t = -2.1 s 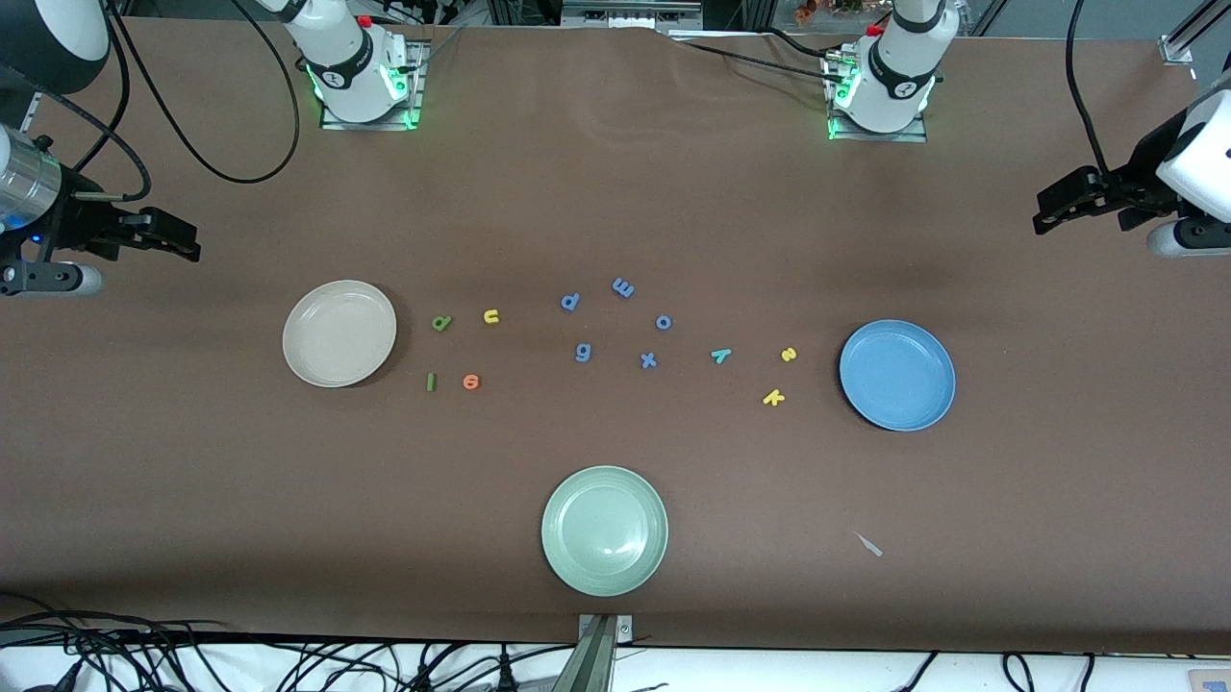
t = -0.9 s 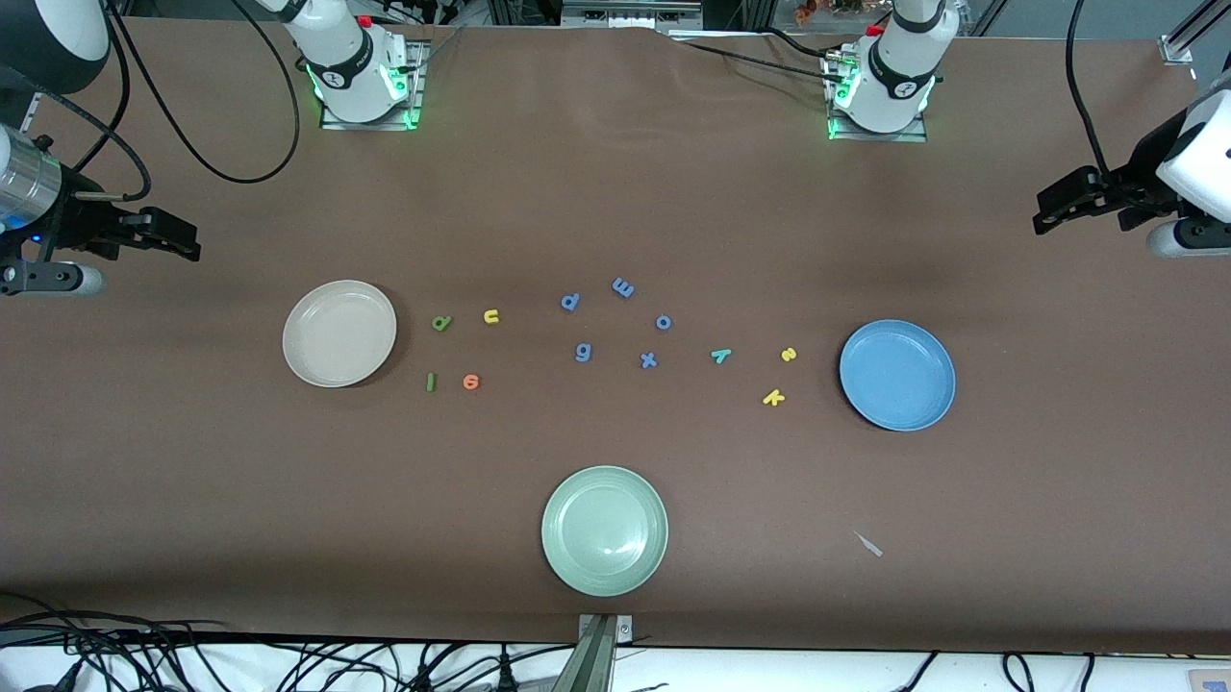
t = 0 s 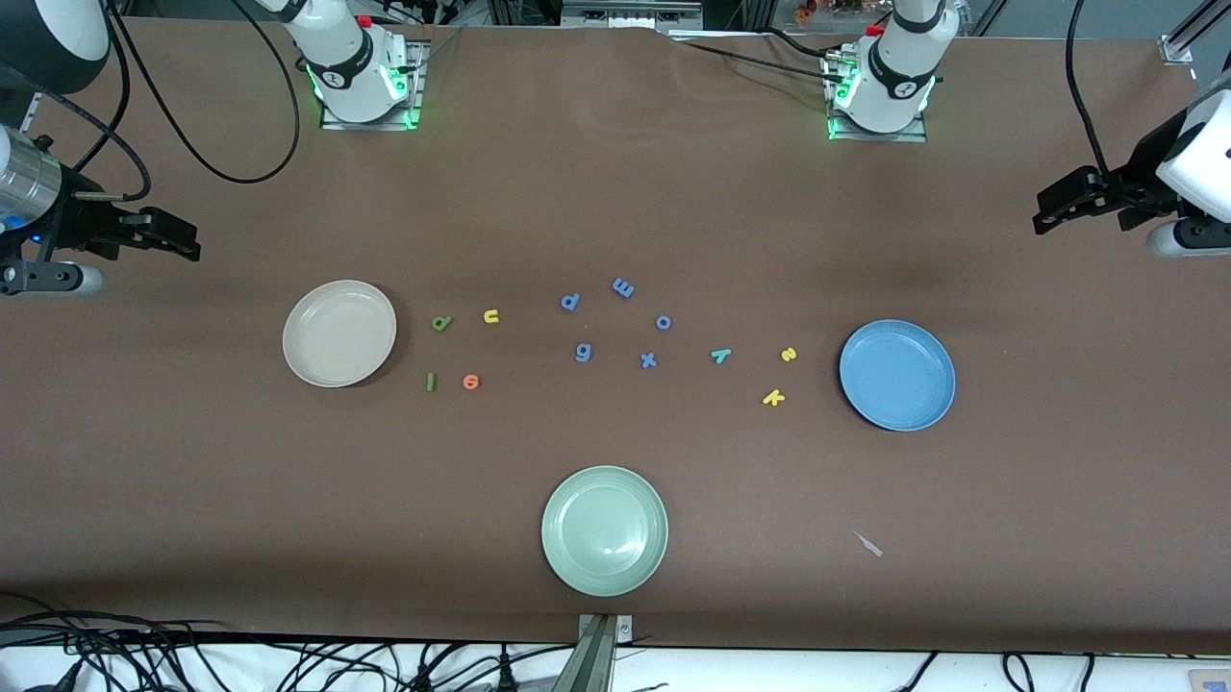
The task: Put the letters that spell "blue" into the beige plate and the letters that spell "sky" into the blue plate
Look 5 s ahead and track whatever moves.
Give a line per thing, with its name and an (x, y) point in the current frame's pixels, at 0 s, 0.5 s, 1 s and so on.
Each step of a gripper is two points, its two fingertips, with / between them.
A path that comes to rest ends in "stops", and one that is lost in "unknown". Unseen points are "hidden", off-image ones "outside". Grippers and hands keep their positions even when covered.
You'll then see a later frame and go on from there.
green letter l: (431, 383) (431, 383) (431, 383) (431, 383) (431, 383) (431, 383) (431, 383) (431, 383) (430, 383) (410, 376) (333, 352)
robot's left gripper: (1039, 225)/(1117, 221) (1039, 225)/(1117, 221) (1039, 224)/(1117, 221) (1036, 223)/(1114, 221) (1012, 211)/(1090, 212) (966, 266)/(1036, 269) (854, 321)/(912, 328) (805, 351)/(856, 360) (760, 359)/(807, 369) (762, 352)/(808, 361) (770, 341)/(809, 349)
robot's right gripper: (121, 254)/(195, 254) (121, 254)/(195, 254) (137, 262)/(209, 262) (276, 344)/(339, 340) (393, 366)/(447, 371) (405, 361)/(455, 369) (401, 367)/(449, 377) (420, 371)/(451, 377) (434, 376)/(439, 377) (410, 362)/(415, 363) (329, 341)/(335, 340)

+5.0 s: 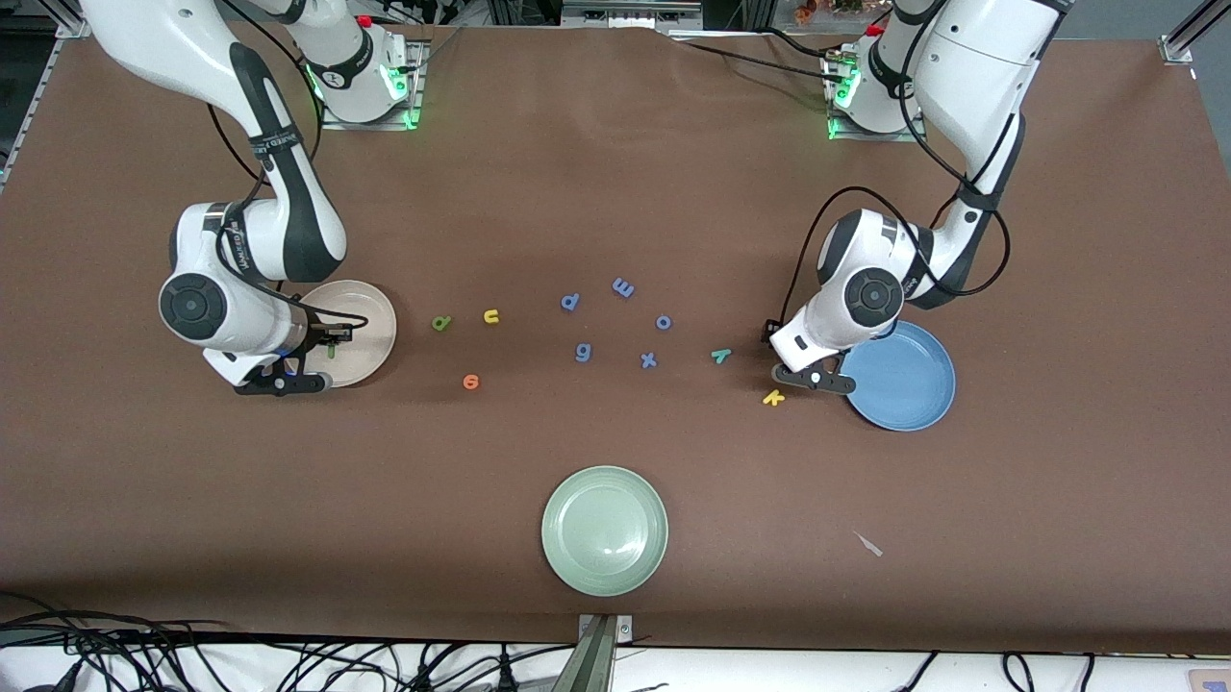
green letter b: (442, 323) (442, 323) (442, 323) hidden hidden hidden hidden (356, 336) hidden hidden (356, 336)
robot's left gripper: (770, 341)/(809, 349) (772, 346)/(804, 352) (781, 350)/(795, 353) (799, 362)/(813, 365) (882, 364)/(901, 370) (834, 361)/(875, 377) (754, 375)/(790, 393) (748, 387)/(783, 404) (759, 395)/(774, 402) (790, 394)/(802, 399) (894, 360)/(906, 367)
robot's right gripper: (329, 340)/(335, 340) (345, 331)/(382, 338) (396, 322)/(437, 346) (420, 311)/(456, 337) (427, 313)/(454, 333) (441, 321)/(451, 328) (397, 319)/(410, 324) (332, 319)/(353, 323) (351, 323)/(401, 329) (428, 312)/(478, 314) (456, 316)/(504, 315)

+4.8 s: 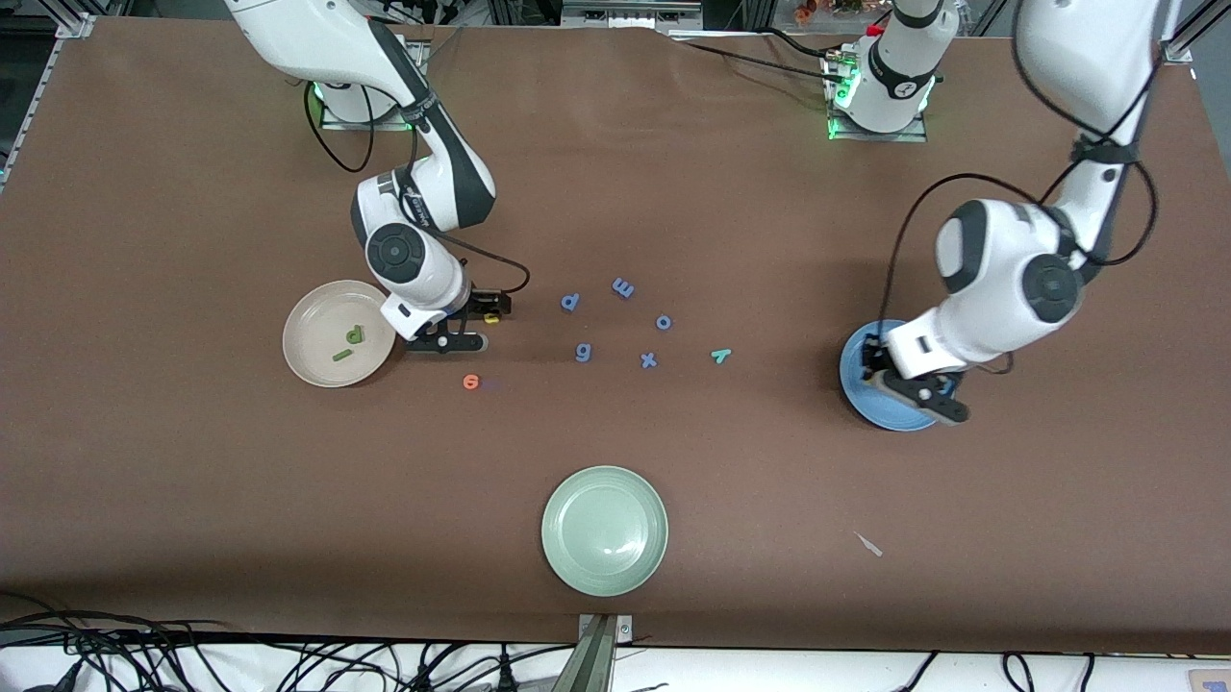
yellow letter u: (490, 315) hidden hidden hidden hidden hidden hidden hidden hidden (325, 309) (325, 309)
teal letter y: (721, 356) (721, 356) (721, 356) hidden hidden hidden hidden hidden hidden (866, 359) (866, 359)
robot's left gripper: (866, 374)/(878, 380) (878, 351)/(906, 367) (759, 347)/(791, 369) (717, 348)/(749, 368) (701, 345)/(732, 366) (711, 354)/(728, 366) (738, 376)/(750, 384) (890, 397)/(903, 404) (863, 357)/(879, 366) (873, 334)/(920, 358) (931, 271)/(991, 301)
robot's right gripper: (449, 313)/(498, 313) (463, 319)/(509, 318) (486, 318)/(503, 317) (448, 316)/(462, 316) (345, 319)/(359, 318) (323, 331)/(371, 330) (397, 349)/(447, 359) (433, 367)/(480, 380) (444, 374)/(491, 387) (467, 378)/(490, 384) (469, 377)/(483, 380)

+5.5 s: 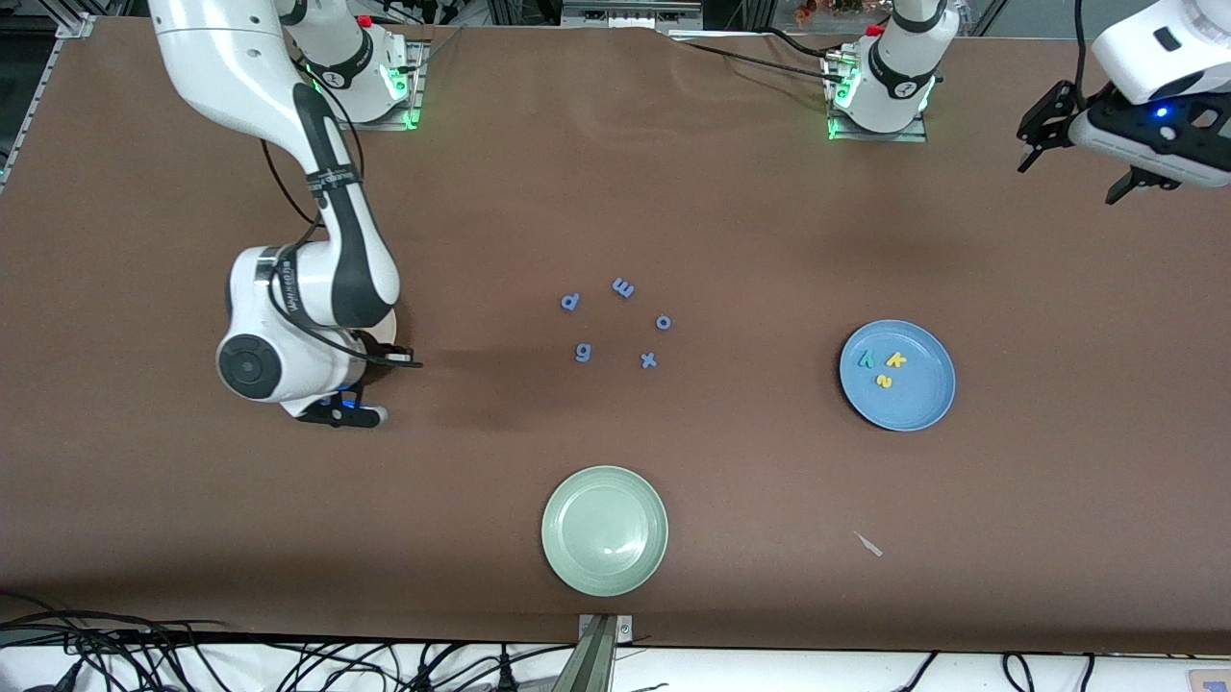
robot's left gripper: (1025, 167)/(1105, 196) (1027, 176)/(1109, 194) (1025, 182)/(1106, 199) (1044, 187)/(1121, 201) stops
robot's right gripper: (385, 349)/(400, 351) (359, 318)/(374, 320) (335, 315)/(374, 322) (327, 316)/(381, 322) (307, 306)/(368, 306) (217, 265)/(284, 267) (111, 209)/(185, 215) (112, 215)/(186, 220) (94, 239)/(168, 246) (66, 242)/(141, 248) (72, 242)/(146, 247)

